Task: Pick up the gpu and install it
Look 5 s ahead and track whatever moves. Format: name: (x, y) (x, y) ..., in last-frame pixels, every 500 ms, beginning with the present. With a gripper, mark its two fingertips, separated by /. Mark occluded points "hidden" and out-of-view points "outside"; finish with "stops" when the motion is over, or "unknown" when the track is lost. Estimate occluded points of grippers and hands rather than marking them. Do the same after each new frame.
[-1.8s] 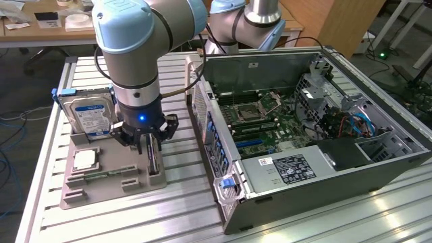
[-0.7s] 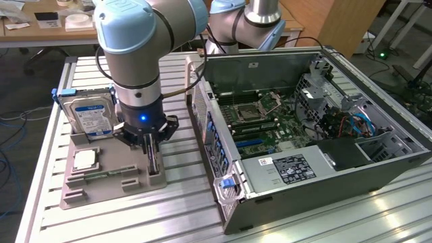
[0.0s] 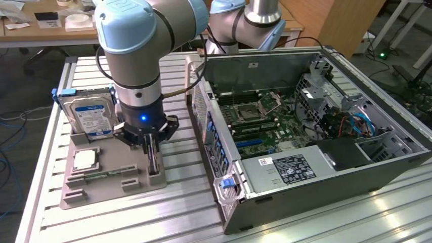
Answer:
graphics card: (152, 150) (152, 150) (152, 150) (152, 150) (152, 148) (151, 145) (150, 141) (149, 135) (147, 128) (146, 121) (145, 113)
black two-finger gripper: (144, 153)/(159, 151) (145, 153)/(158, 151) (146, 153)/(158, 151) (146, 153)/(158, 151) (145, 152)/(158, 150) (145, 149)/(157, 147) (144, 145)/(156, 143) (143, 139)/(155, 137) (142, 133)/(155, 131) (140, 128)/(154, 126) (139, 120)/(153, 118)

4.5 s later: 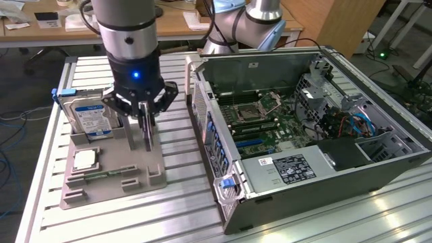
graphics card: (146, 121) (145, 113) (143, 104) (142, 96) (141, 87) (140, 79) (139, 74) (138, 72) (142, 72) (148, 71) (157, 71)
black two-finger gripper: (140, 128)/(154, 126) (139, 120)/(153, 118) (137, 112)/(152, 110) (136, 104)/(150, 102) (134, 96)/(149, 95) (133, 88)/(148, 87) (132, 84)/(148, 83) (132, 82)/(147, 81) (135, 82)/(151, 81) (142, 81)/(157, 81) (150, 81)/(165, 80)

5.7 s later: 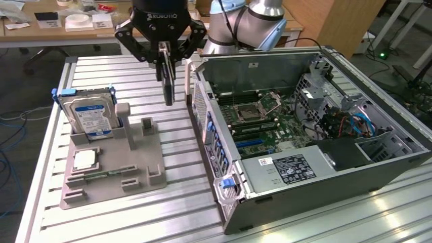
graphics card: (167, 70) (174, 69) (181, 68) (188, 68) (195, 68) (202, 67) (208, 67) (215, 66) (222, 66) (229, 65) (235, 65)
black two-finger gripper: (159, 80)/(174, 80) (167, 80)/(182, 79) (174, 79)/(188, 79) (181, 79)/(195, 78) (187, 78)/(201, 78) (193, 78)/(208, 77) (200, 78)/(214, 77) (206, 77)/(220, 76) (213, 77)/(227, 76) (220, 76)/(233, 76) (226, 76)/(239, 75)

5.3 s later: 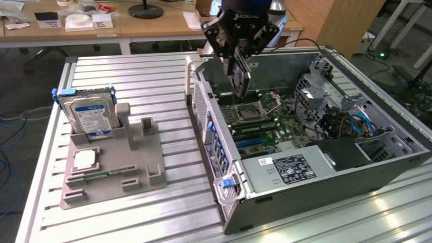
graphics card: (239, 65) (246, 65) (253, 65) (259, 64) (266, 64) (275, 63) (281, 63) stops
black two-finger gripper: (229, 76)/(243, 75) (237, 75)/(250, 74) (243, 75)/(256, 74) (249, 74)/(262, 74) (256, 74)/(269, 73) (265, 73)/(277, 73) (271, 73)/(284, 72) stops

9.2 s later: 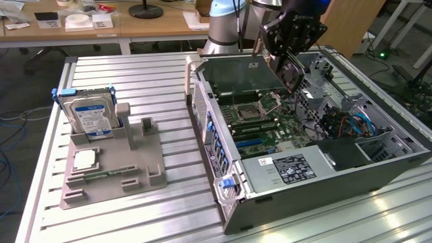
black two-finger gripper: (277, 73)/(288, 71) (277, 73)/(287, 71) (277, 73)/(287, 70) (277, 73)/(287, 70) (277, 73)/(286, 70) (276, 73)/(285, 69) (275, 73)/(283, 69) (275, 73)/(283, 69) (274, 73)/(281, 69) stops

